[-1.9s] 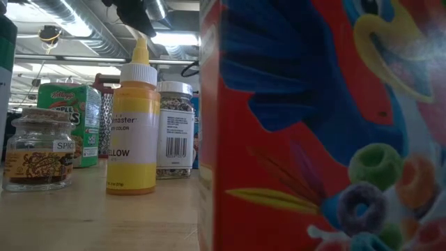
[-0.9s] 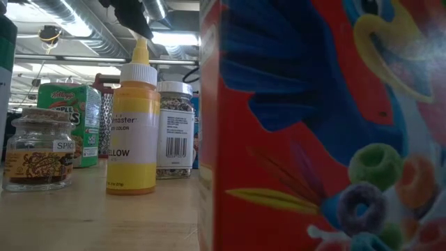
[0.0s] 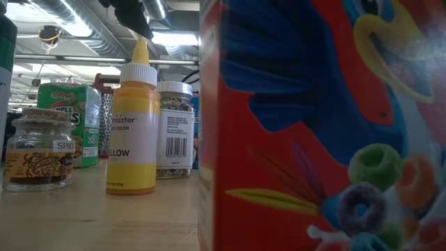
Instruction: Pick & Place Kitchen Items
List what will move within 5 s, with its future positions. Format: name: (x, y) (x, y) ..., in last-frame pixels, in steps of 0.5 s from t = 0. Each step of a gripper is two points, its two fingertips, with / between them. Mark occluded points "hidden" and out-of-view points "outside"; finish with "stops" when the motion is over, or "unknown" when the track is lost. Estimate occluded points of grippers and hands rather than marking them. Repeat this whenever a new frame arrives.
robot's left gripper: (152, 38)/(146, 25) (152, 38)/(146, 25) (153, 38)/(146, 25) (153, 38)/(146, 25) (152, 39)/(146, 26) (150, 35)/(142, 21) (147, 28)/(135, 12) (149, 28)/(140, 16) (149, 28)/(140, 16) (152, 43)/(139, 37) (160, 40)/(147, 35)
robot's right gripper: (239, 129)/(238, 131) (240, 129)/(239, 131) (240, 111)/(239, 114) (242, 78)/(241, 83) (261, 44)/(257, 57) outside outside/(368, 5) outside (445, 63)/outside outside outside

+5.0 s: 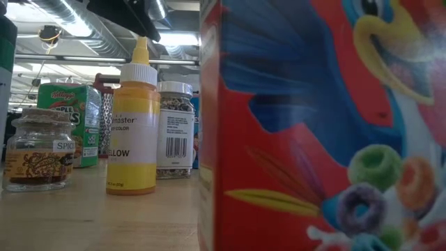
robot's left gripper: (160, 40)/(147, 35) (160, 40)/(146, 35) (160, 40)/(146, 35) (160, 39)/(146, 35) (160, 39)/(146, 35) (160, 39)/(146, 35) (160, 39)/(146, 35) (165, 38)/(152, 32) (199, 22)/(192, 15) outside outside
robot's right gripper: outside outside outside outside outside outside outside (428, 30)/(435, 34) outside/(342, 5) outside outside

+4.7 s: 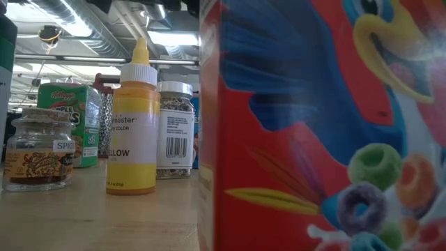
robot's left gripper: outside outside outside outside outside outside outside outside (268, 2)/outside (273, 2)/outside (272, 3)/outside
robot's right gripper: outside outside outside/(259, 3) outside/(257, 5) outside/(256, 5) outside/(256, 6) outside/(256, 7) outside/(254, 10) outside/(253, 9) (255, 0)/(255, 13) (256, 5)/(256, 17)

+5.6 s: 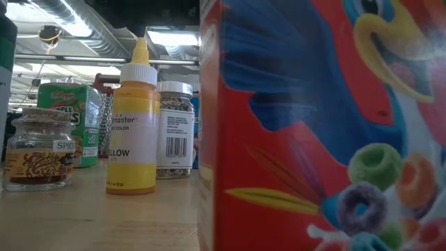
robot's left gripper: (272, 5)/outside (272, 8)/outside (270, 1)/outside (268, 6)/outside (263, 1)/outside stops
robot's right gripper: (259, 8)/(260, 21) (263, 10)/(263, 24) (280, 2)/(277, 15) outside/(294, 5) outside outside outside outside outside outside outside

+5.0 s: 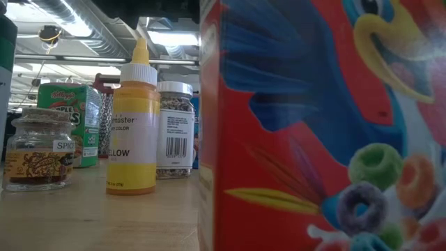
clear spice jar with red lid: hidden hidden hidden hidden hidden hidden (203, 24) (181, 47) (172, 67) (169, 85) hidden
robot's left gripper: (263, 2)/outside (263, 4)/outside (263, 4)/outside (263, 4)/outside (263, 4)/outside (259, 1)/outside (227, 3)/outside (189, 40)/(188, 36) (163, 64)/(168, 60) (159, 89)/(167, 88) (162, 97)/(169, 96)

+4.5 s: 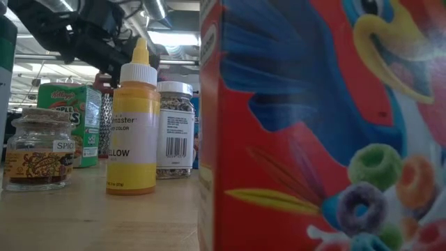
robot's left gripper: (159, 89)/(167, 88) (162, 97)/(169, 96) (162, 103)/(168, 102) (171, 116)/(176, 116) (171, 123)/(176, 123) (174, 130)/(180, 129) (176, 131)/(181, 131) (175, 132)/(181, 131) (174, 130)/(182, 129) (174, 93)/(178, 88) (162, 67)/(158, 59)

